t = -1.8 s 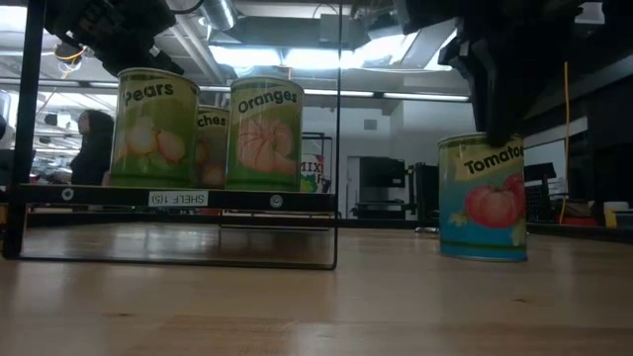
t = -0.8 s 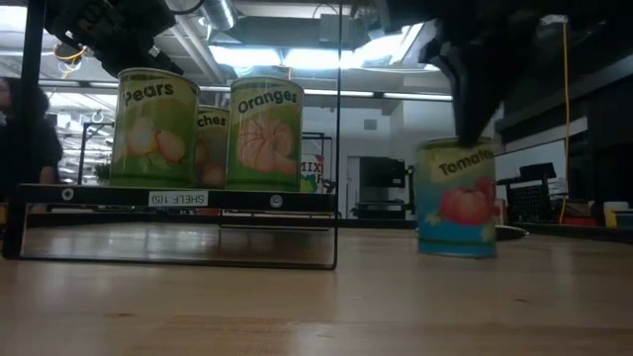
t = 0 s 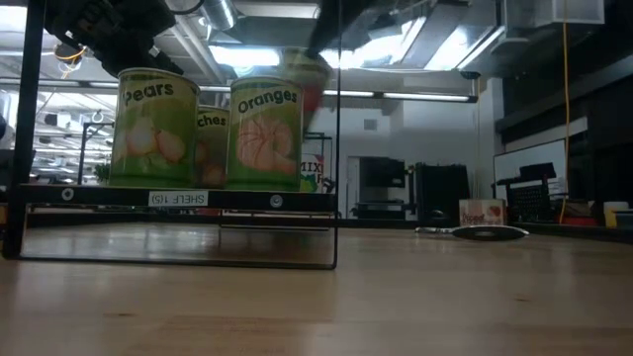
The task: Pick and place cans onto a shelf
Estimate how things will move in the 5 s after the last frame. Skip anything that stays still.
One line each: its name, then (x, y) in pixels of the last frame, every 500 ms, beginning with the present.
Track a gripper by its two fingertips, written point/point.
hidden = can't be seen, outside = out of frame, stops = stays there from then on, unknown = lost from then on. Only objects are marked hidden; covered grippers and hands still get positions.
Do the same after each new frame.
blue tomato can: (292, 98) (288, 127) (286, 146) (285, 151) stops
robot's left gripper: (179, 95)/(173, 91) (179, 95)/(173, 91) (178, 95)/(172, 92) (178, 95)/(172, 92) (178, 95)/(172, 92) (178, 95)/(172, 91) (141, 101)/(135, 93) (94, 110)/(84, 102) (34, 172)/(21, 168) (16, 204)/(1, 204) (18, 204)/(4, 203)
robot's right gripper: (313, 57)/(313, 57) (302, 83)/(302, 83) (297, 108)/(297, 108) (297, 109)/(297, 109) (296, 108)/(295, 109) (304, 103)/(303, 104) (367, 63)/(365, 64) (406, 72)/(404, 72) (452, 106)/(449, 106) (477, 138)/(475, 138) (473, 139)/(471, 139)

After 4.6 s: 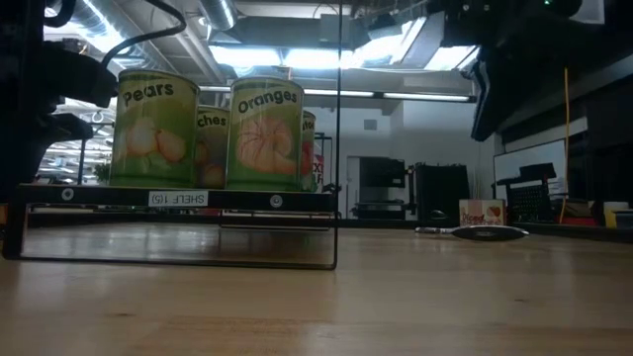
short orange-red can: (1, 215) (1, 215) (1, 215) (1, 215) (1, 215) (1, 163) (30, 79) (165, 28) (226, 81) hidden hidden
robot's left gripper: (17, 204)/(3, 204) (21, 202)/(7, 201) (24, 194)/(9, 192) (26, 195)/(11, 194) (17, 218)/(5, 219) outside (32, 81)/(31, 80) (179, 23)/(178, 23) (241, 69)/(241, 69) (250, 128)/(250, 128) (241, 159)/(240, 159)
robot's right gripper: (478, 141)/(476, 141) (473, 139)/(471, 139) (472, 139)/(470, 139) (471, 138)/(469, 138) (470, 138)/(469, 138) (470, 138)/(468, 138) (470, 138)/(468, 138) (468, 137)/(466, 137) (464, 135)/(462, 135) (427, 111)/(424, 111) (427, 111)/(424, 111)

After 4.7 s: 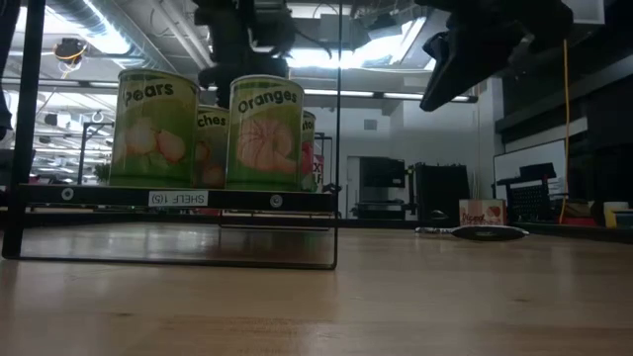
robot's left gripper: (249, 141)/(248, 141) (241, 169)/(241, 169) (239, 175)/(239, 175) (240, 174)/(238, 174) (251, 166)/(248, 166) (265, 124)/(262, 122) (241, 78)/(237, 75) (224, 110)/(220, 108) stops
robot's right gripper: (427, 111)/(424, 111) (428, 111)/(424, 111) (428, 111)/(424, 111) (428, 111)/(424, 111) (427, 119)/(424, 119) (462, 141)/(462, 142) (480, 176)/(482, 176) (468, 174)/(471, 175) (467, 177)/(470, 178) (463, 188)/(466, 188) (463, 188)/(465, 188)

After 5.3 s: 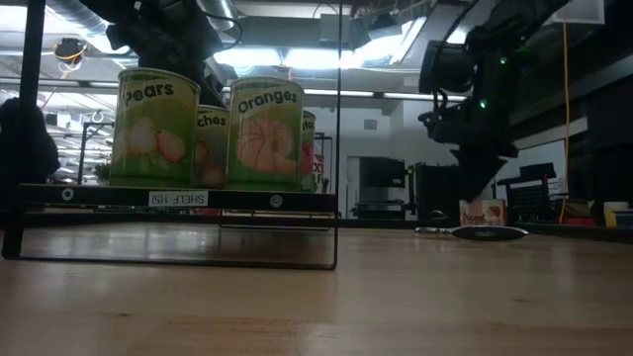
short can with red lettering: (483, 215) (479, 215) (462, 207) (383, 109) (340, 106) (305, 111) (301, 146) (301, 166) (302, 172) stops
robot's left gripper: (227, 111)/(223, 109) (227, 111)/(223, 109) (245, 88)/(242, 86) (251, 76)/(248, 74) stops
robot's right gripper: (465, 200)/(467, 200) (467, 208)/(469, 208) (455, 195)/(456, 195) (382, 92)/(382, 92) (342, 58)/(342, 58) (306, 97)/(306, 97) (298, 136)/(298, 136) (297, 149)/(297, 149) (294, 158)/(294, 158) (295, 167)/(295, 167) (295, 167)/(295, 167)

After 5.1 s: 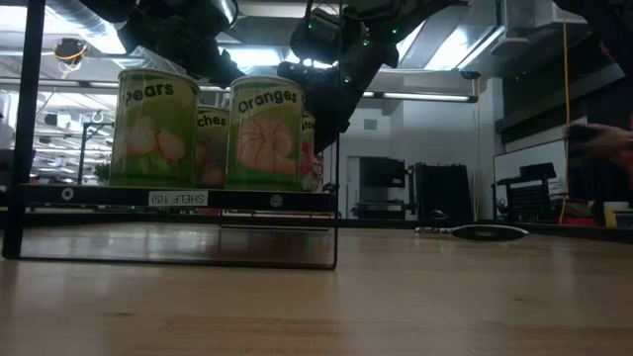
robot's left gripper: (249, 79)/(246, 77) (249, 79)/(246, 77) (248, 84)/(245, 82) (246, 91)/(243, 89) (246, 92)/(243, 91) (246, 93)/(243, 91) (246, 93)/(243, 91) (246, 93)/(244, 91) (246, 93)/(243, 91) (246, 93)/(244, 91) (244, 82)/(241, 80)
robot's right gripper: (295, 166)/(295, 167) (293, 164)/(294, 165) (292, 129)/(293, 131) (331, 79)/(331, 83) (384, 55)/(383, 59) (430, 64)/(428, 68) (472, 64)/(470, 69) (502, 44)/(498, 50) (512, 53)/(509, 58) (498, 80)/(494, 85) (492, 107)/(490, 110)

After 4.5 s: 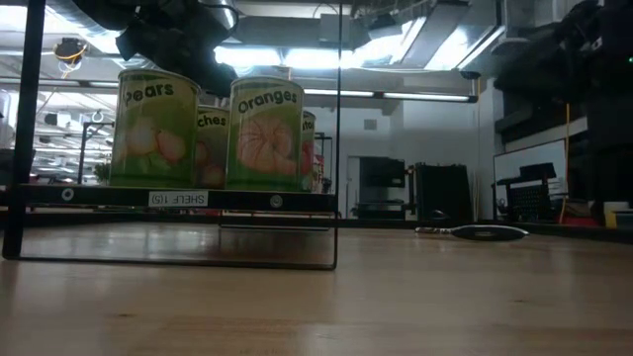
robot's left gripper: (246, 93)/(244, 91) (244, 82)/(241, 80) (193, 40)/(190, 36) (185, 71)/(182, 68) (182, 91)/(179, 87) (177, 78)/(173, 76) (170, 91)/(167, 89) (164, 91)/(160, 87) (169, 96)/(166, 93) stops
robot's right gripper: (498, 80)/(494, 85) (492, 107)/(490, 110) stops

